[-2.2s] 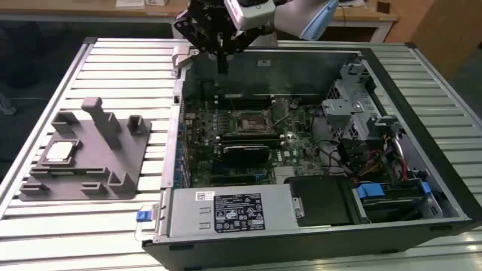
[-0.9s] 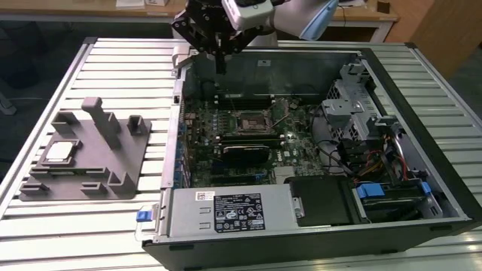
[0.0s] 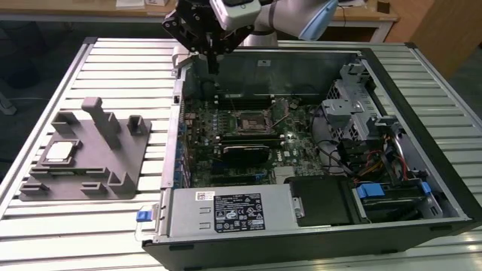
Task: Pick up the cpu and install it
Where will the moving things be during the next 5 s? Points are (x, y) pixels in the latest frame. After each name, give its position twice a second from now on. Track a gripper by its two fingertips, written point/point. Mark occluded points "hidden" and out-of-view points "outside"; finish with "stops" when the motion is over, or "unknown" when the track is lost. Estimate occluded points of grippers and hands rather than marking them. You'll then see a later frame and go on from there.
gripper: (213, 71)/(213, 71) (207, 71)/(206, 71) (200, 71)/(200, 71) (194, 71)/(193, 71) (187, 71)/(187, 71) (179, 71)/(178, 71) (170, 71)/(169, 71) (162, 71)/(161, 71) (154, 71)/(153, 71) (146, 71)/(145, 71) (137, 71)/(137, 71)

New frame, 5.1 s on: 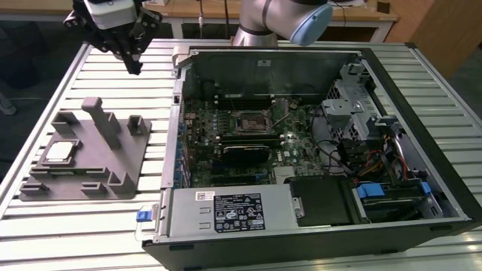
gripper: (136, 71)/(135, 71) (127, 71)/(127, 71) (118, 71)/(118, 71) (110, 71)/(109, 71) (101, 71)/(101, 71) (94, 71)/(93, 71) (86, 71)/(86, 71) (80, 71)/(79, 71) (74, 71)/(74, 71) (69, 71)/(68, 71) (63, 71)/(62, 71)

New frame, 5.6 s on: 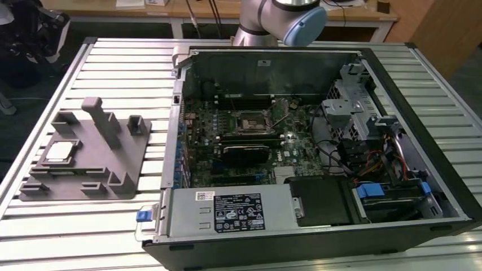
gripper: (58, 73)/(57, 73) (56, 75)/(55, 75) (56, 78)/(55, 78) (55, 80)/(55, 80) (55, 82)/(55, 82) (55, 84)/(54, 84) (55, 85)/(55, 85) (55, 88)/(55, 88) (55, 90)/(55, 90) (55, 94)/(55, 94) (54, 98)/(54, 98)

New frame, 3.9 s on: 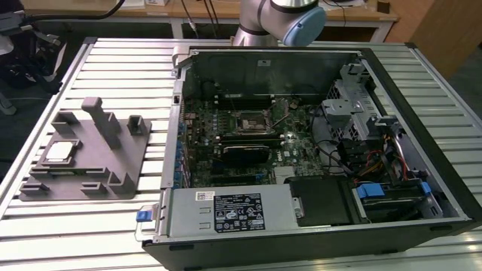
gripper: (55, 90)/(55, 90) (55, 93)/(55, 93) (54, 97)/(54, 97) (54, 101)/(53, 101) (54, 105)/(53, 105) (54, 109)/(54, 109) (55, 109)/(54, 109) (55, 110)/(54, 110) (55, 111)/(54, 111) stops

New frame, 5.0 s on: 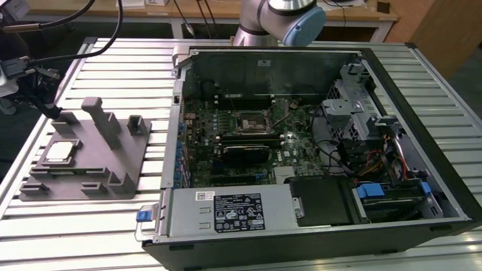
gripper: (56, 114)/(55, 114) (56, 116)/(56, 116) (57, 117)/(56, 117) (57, 119)/(57, 119) (58, 122)/(57, 122) (55, 124)/(55, 124) (54, 126)/(53, 126) (52, 129)/(52, 129) (52, 131)/(51, 131) (52, 134)/(52, 134) (54, 137)/(53, 137)

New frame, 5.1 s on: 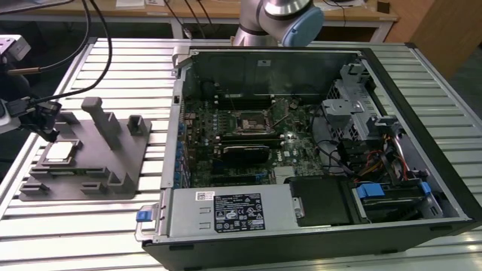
gripper: (54, 138)/(54, 138) (55, 140)/(54, 140) (55, 143)/(55, 143) (56, 145)/(56, 145) (58, 147)/(58, 147) (58, 148)/(58, 147) (60, 148)/(56, 148) (65, 148)/(51, 147) (68, 147)/(47, 147) stops

